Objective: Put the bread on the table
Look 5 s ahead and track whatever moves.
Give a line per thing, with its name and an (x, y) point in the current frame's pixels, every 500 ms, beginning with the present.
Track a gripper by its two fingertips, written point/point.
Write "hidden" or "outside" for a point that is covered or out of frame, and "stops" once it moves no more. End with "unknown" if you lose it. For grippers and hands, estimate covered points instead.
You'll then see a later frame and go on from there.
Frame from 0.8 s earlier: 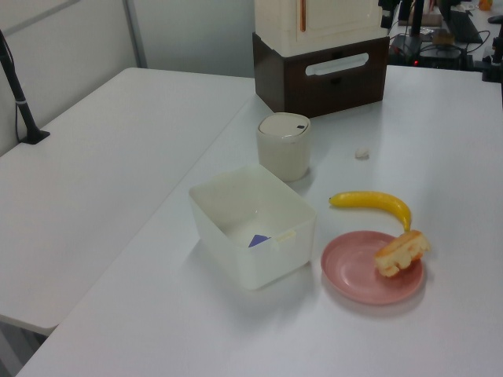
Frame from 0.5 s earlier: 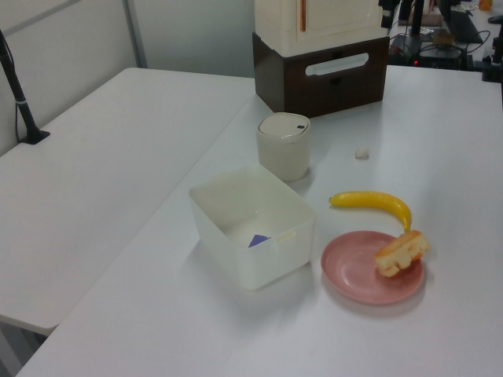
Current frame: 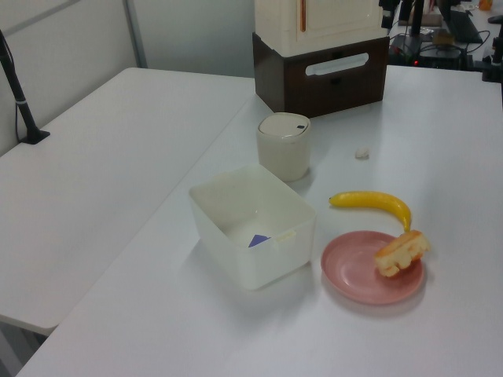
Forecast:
gripper: (404, 20)/(387, 28) (404, 20)/(387, 28) (405, 18)/(388, 28) (405, 18)/(388, 28) (405, 18)/(388, 28) (405, 18)/(388, 29) (393, 50)/(384, 67) (387, 121)/(392, 145) (405, 177)/(425, 206) (412, 211)/(437, 241) (411, 229)/(436, 258)

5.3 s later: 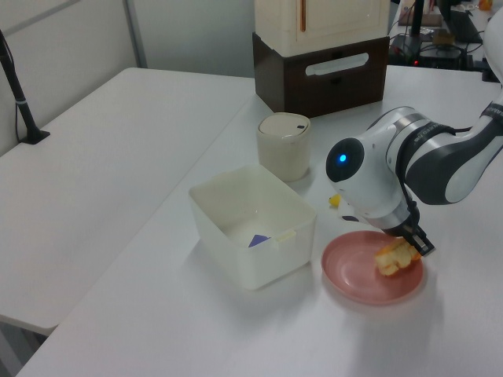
bread: (400, 253) (377, 226) (378, 177) (387, 164) (397, 163) (406, 166) stops
gripper: (418, 238)/(429, 252) (400, 220)/(403, 225) (398, 171)/(399, 175) (412, 144)/(412, 148) (416, 134)/(414, 145) (409, 119)/(406, 143) (401, 71)/(390, 92) (416, 14)/(402, 24) (422, 8)/(405, 16) outside/(399, 6) (415, 0)/(399, 8)

